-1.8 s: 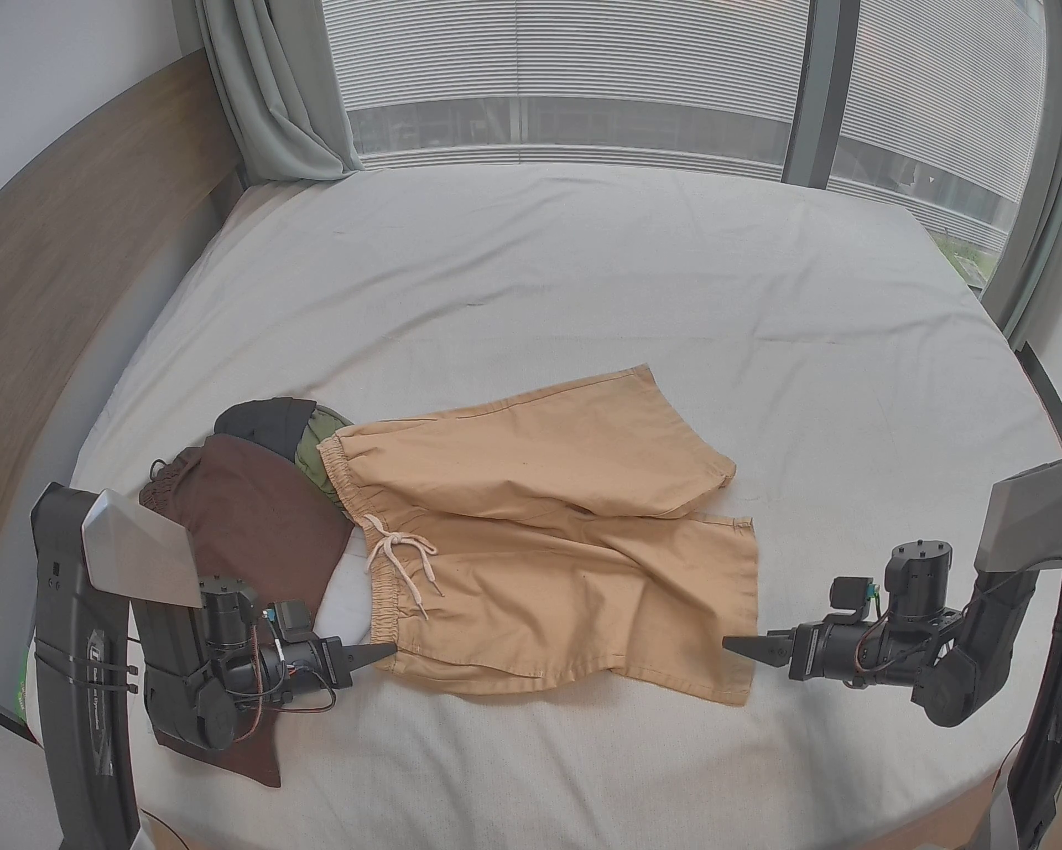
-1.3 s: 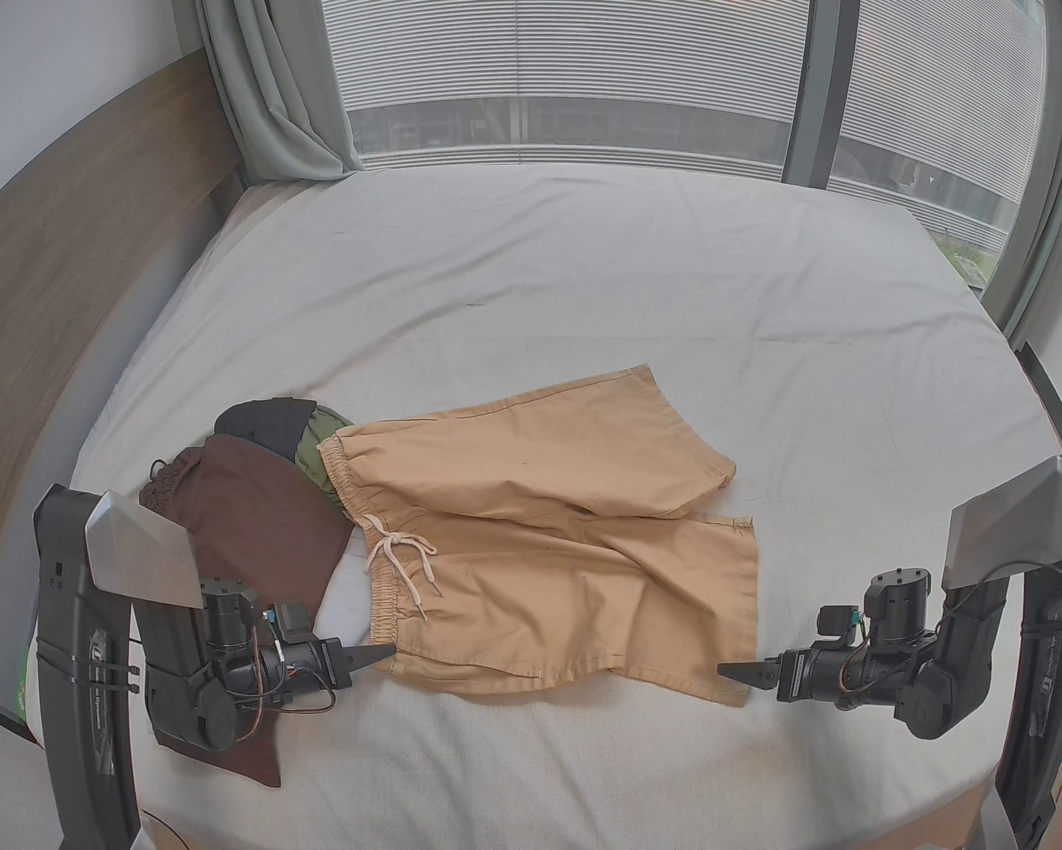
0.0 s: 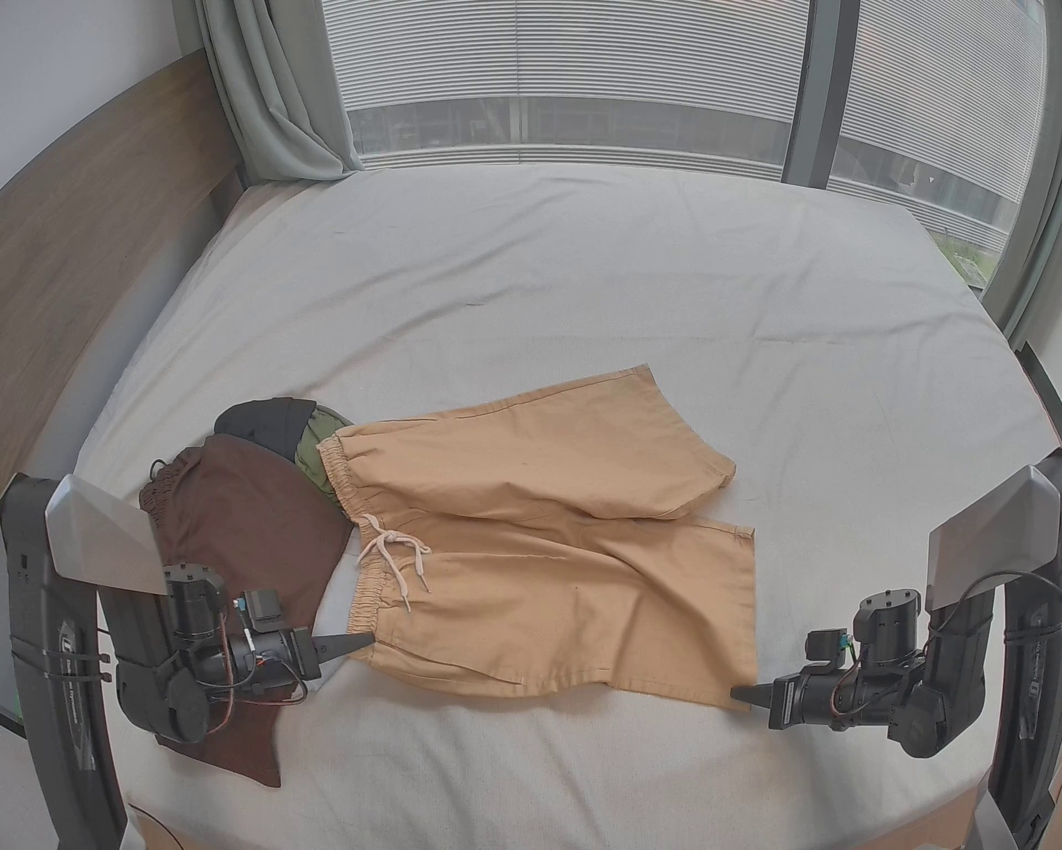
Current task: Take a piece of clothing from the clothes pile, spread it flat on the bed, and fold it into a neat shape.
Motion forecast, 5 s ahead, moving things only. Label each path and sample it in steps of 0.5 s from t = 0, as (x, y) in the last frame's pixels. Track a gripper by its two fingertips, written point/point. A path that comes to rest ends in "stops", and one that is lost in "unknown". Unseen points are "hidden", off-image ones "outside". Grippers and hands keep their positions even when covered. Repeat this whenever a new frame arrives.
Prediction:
tan drawstring shorts: (556, 543) (552, 559) (548, 575) (544, 591) (541, 589) (539, 579) (524, 546) (522, 530) (522, 518) (533, 508) (548, 500)
robot's left gripper: (370, 640)/(372, 639) (337, 649)/(339, 649) (334, 679)/(336, 679) (338, 711)/(340, 713) (339, 714)/(341, 716) (344, 666)/(346, 666) (346, 607)/(347, 606) (341, 562)/(342, 560) (335, 537)/(336, 535) (330, 527)/(331, 525) (329, 521)/(331, 518)
robot's right gripper: (733, 690)/(735, 689) (738, 702)/(741, 701) (746, 718)/(748, 716) (750, 736)/(752, 735) (744, 722)/(746, 720) (734, 653)/(736, 653) (746, 570)/(747, 570) (758, 547)/(759, 546) (761, 516)/(762, 516) (762, 492)/(762, 492) (752, 425)/(752, 426)

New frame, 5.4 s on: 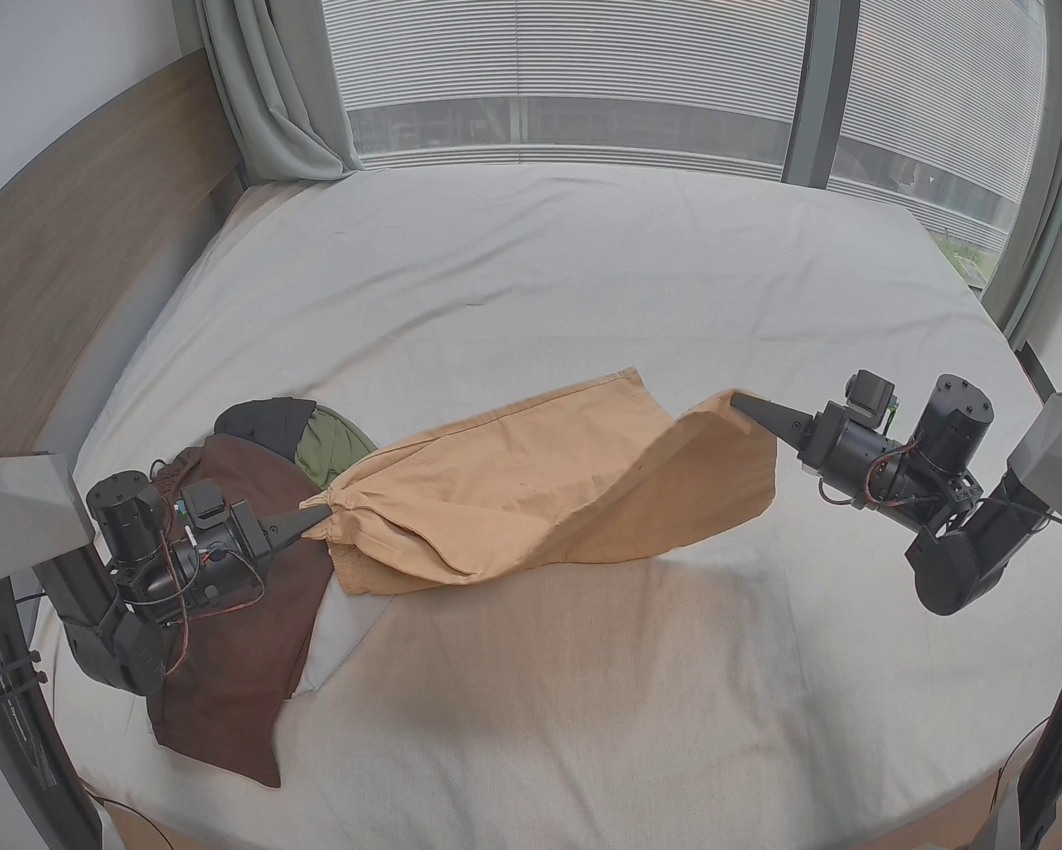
robot's left gripper: (327, 515)/(328, 512) (319, 500)/(320, 497) (314, 495)/(316, 492) (314, 499)/(315, 496) (330, 502)/(332, 498) (315, 514)/(337, 474) (305, 500)/(320, 452) (305, 491)/(314, 439) (303, 478)/(318, 434) (306, 481)/(325, 443) (306, 482)/(325, 444)
robot's right gripper: (735, 397)/(736, 397) (713, 373)/(714, 374) (699, 363)/(699, 364) (681, 365)/(682, 366) (673, 374)/(674, 375) (661, 352)/(687, 379) (654, 387)/(683, 415) (642, 478)/(677, 499) (627, 523)/(665, 539) (602, 522)/(643, 539) (566, 518)/(609, 531)

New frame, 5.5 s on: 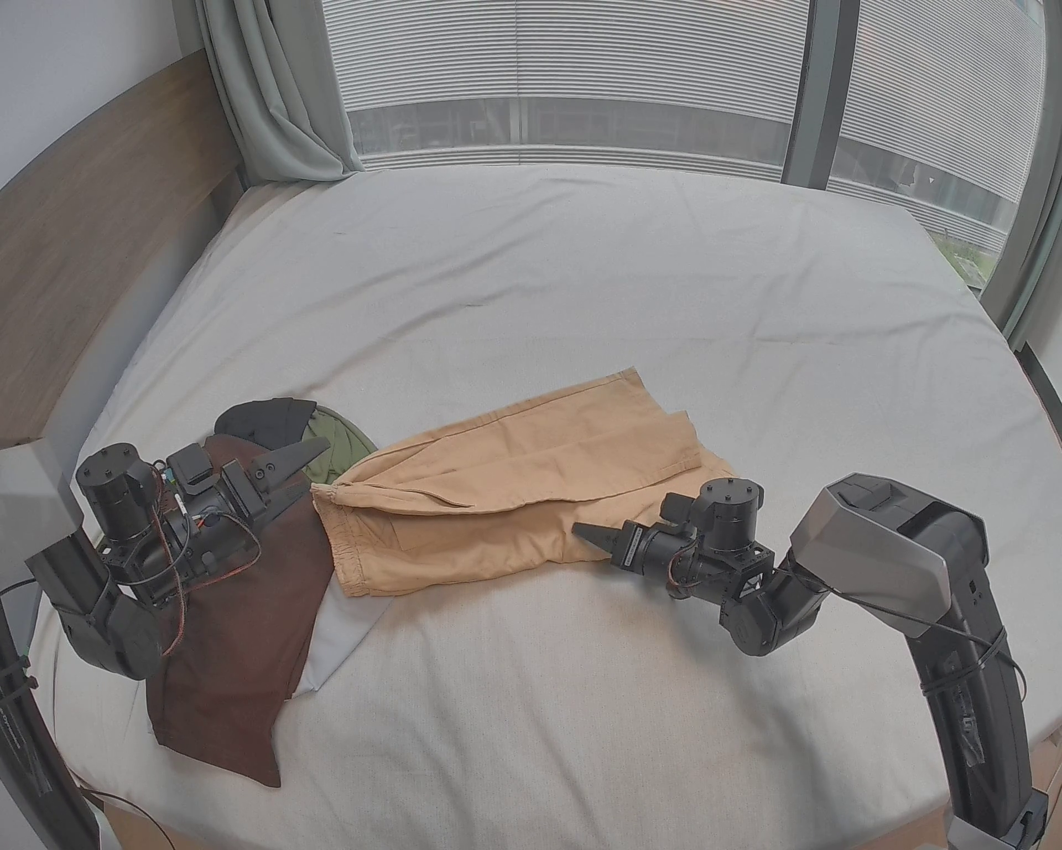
tan drawstring shorts: (531, 491) (539, 501) (566, 540) (603, 595) (609, 618) stops
robot's left gripper: (307, 485)/(326, 447) (309, 489)/(328, 451) (311, 494)/(331, 456) (313, 495)/(332, 458) (317, 496)/(337, 458) (323, 491)/(344, 454) (323, 491)/(344, 455) (323, 490)/(344, 454) (322, 491)/(345, 458) (324, 495)/(347, 461) (325, 500)/(348, 466)
robot's right gripper: (576, 530)/(601, 538) (594, 544)/(597, 545) (623, 592)/(626, 593) (670, 665)/(673, 666) (671, 694)/(674, 694) (641, 732)/(699, 725) (627, 782)/(683, 756) (629, 719)/(682, 707) (628, 660)/(678, 661) (634, 558)/(682, 568) (640, 514)/(686, 528)

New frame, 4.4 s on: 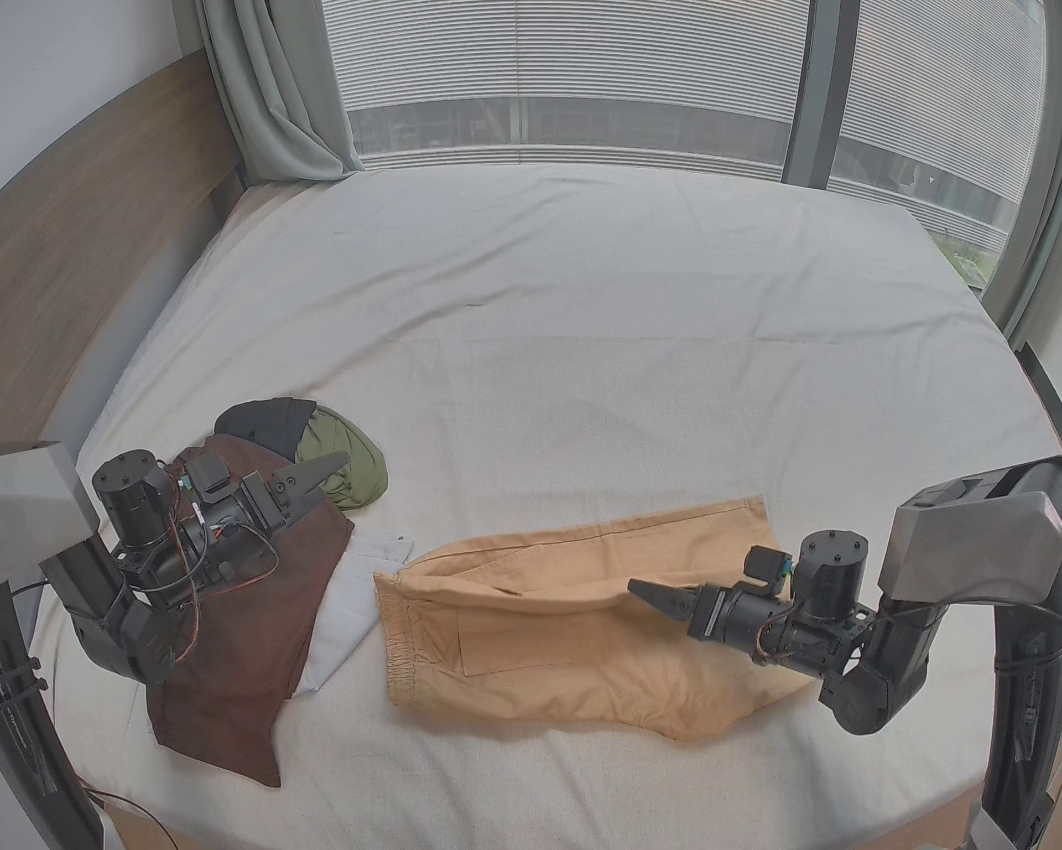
robot's left gripper: (324, 494)/(347, 461) (325, 499)/(348, 465) (330, 509)/(352, 477) (338, 546)/(366, 531) (359, 594)/(389, 579) (379, 638)/(416, 631) (395, 645)/(433, 629) (413, 633)/(452, 610) (428, 629)/(434, 625) (419, 623)/(424, 620) (415, 615)/(419, 611)
robot's right gripper: (632, 582)/(680, 588) (636, 516)/(682, 529) (650, 520)/(696, 532) (672, 543)/(717, 542) stops

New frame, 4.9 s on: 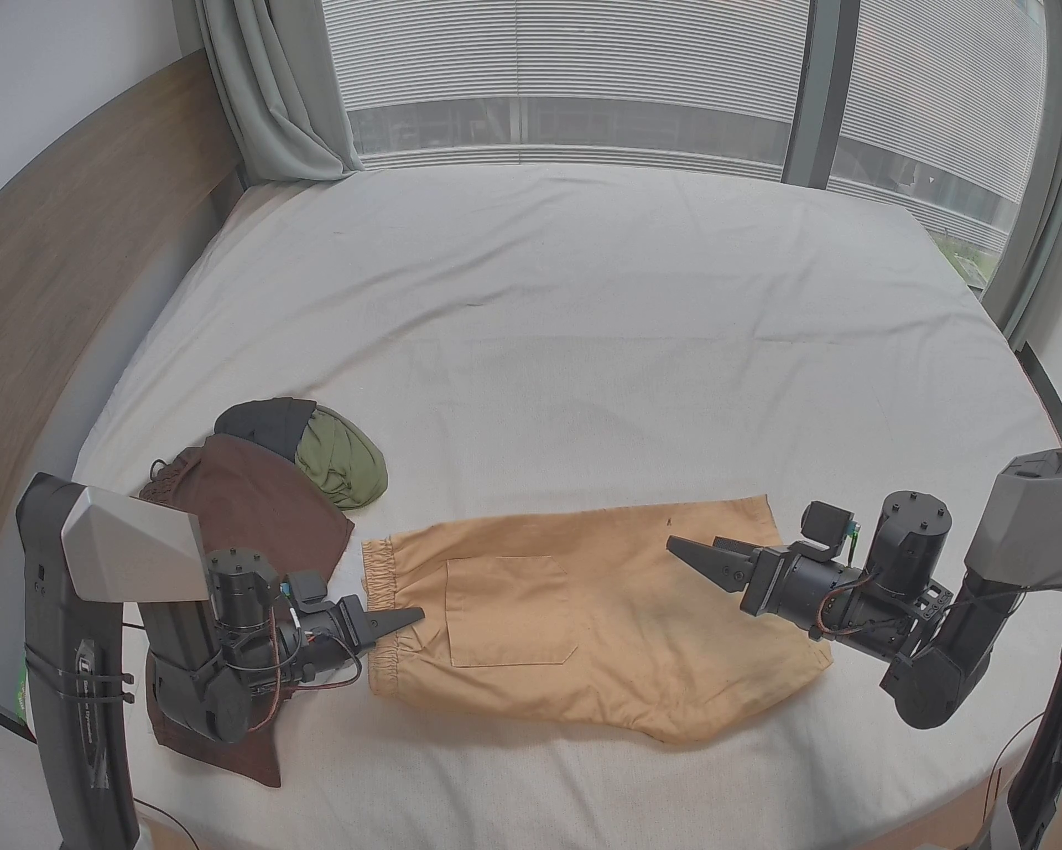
tan drawstring shorts: (601, 614) (588, 610) (568, 606) (518, 603) (499, 601) (527, 601) (546, 599) (561, 598) (577, 602) (591, 607) (598, 612)
robot's left gripper: (416, 618)/(421, 614) (404, 594)/(409, 590) (384, 580)/(387, 576) (333, 571)/(335, 567) (319, 566)/(321, 561) (370, 556)/(373, 551) (423, 541)/(426, 536) (469, 532)/(472, 526) (520, 542)/(523, 537) (569, 547)/(573, 543) (605, 571)/(610, 566)
robot's right gripper: (672, 539)/(717, 538) (670, 541)/(715, 540) (665, 545)/(711, 542) (664, 548)/(710, 543) (660, 551)/(707, 545) (658, 552)/(705, 547) (657, 553)/(704, 547) (658, 546)/(704, 541) (659, 533)/(705, 529) (661, 519)/(707, 517) (666, 506)/(712, 505)

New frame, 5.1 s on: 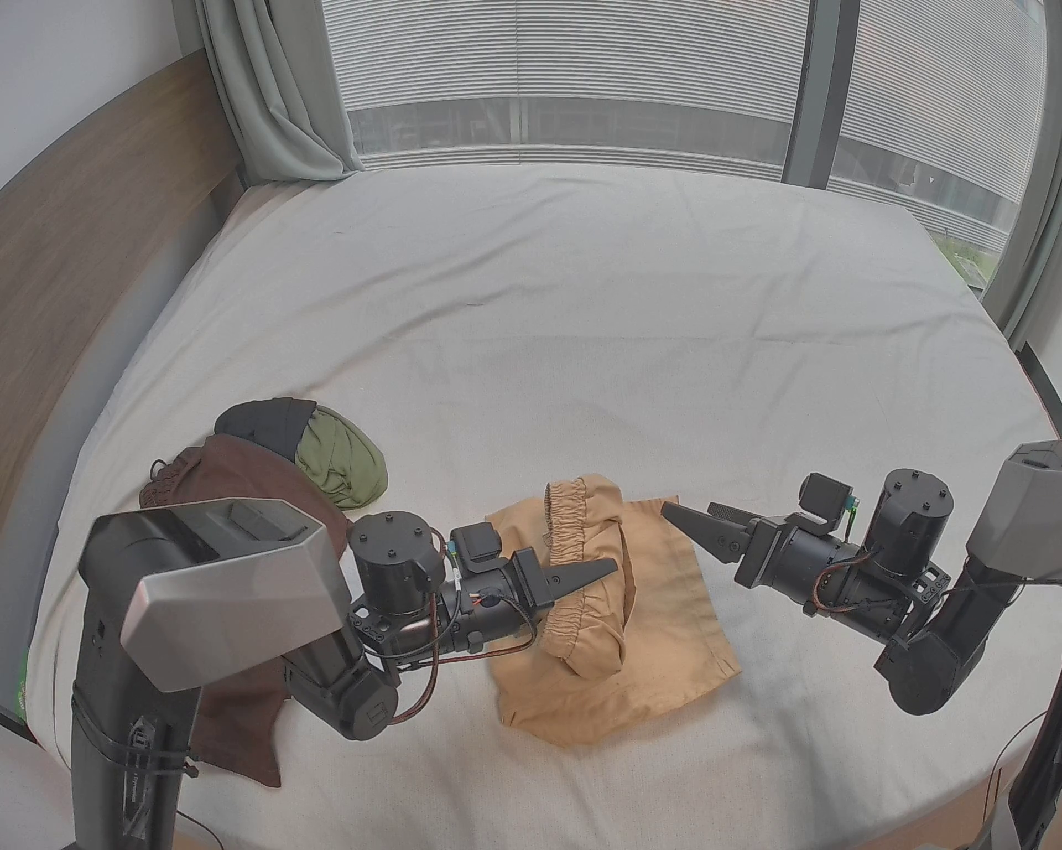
robot's left gripper: (609, 572)/(613, 567) (595, 587)/(630, 555) (526, 553)/(562, 526) (429, 534)/(464, 516) (404, 539)/(439, 532) (404, 537)/(438, 531) (404, 537)/(439, 530) (404, 536)/(439, 530) (397, 531)/(441, 550) stops
robot's right gripper: (666, 505)/(712, 504) (666, 509)/(712, 509) (661, 557)/(707, 553) (652, 638)/(701, 631) (645, 665)/(696, 655) (651, 573)/(700, 577) (660, 563)/(708, 571) (672, 595)/(720, 593) (698, 661)/(749, 644) (675, 668)/(725, 662) (651, 666)/(700, 662)

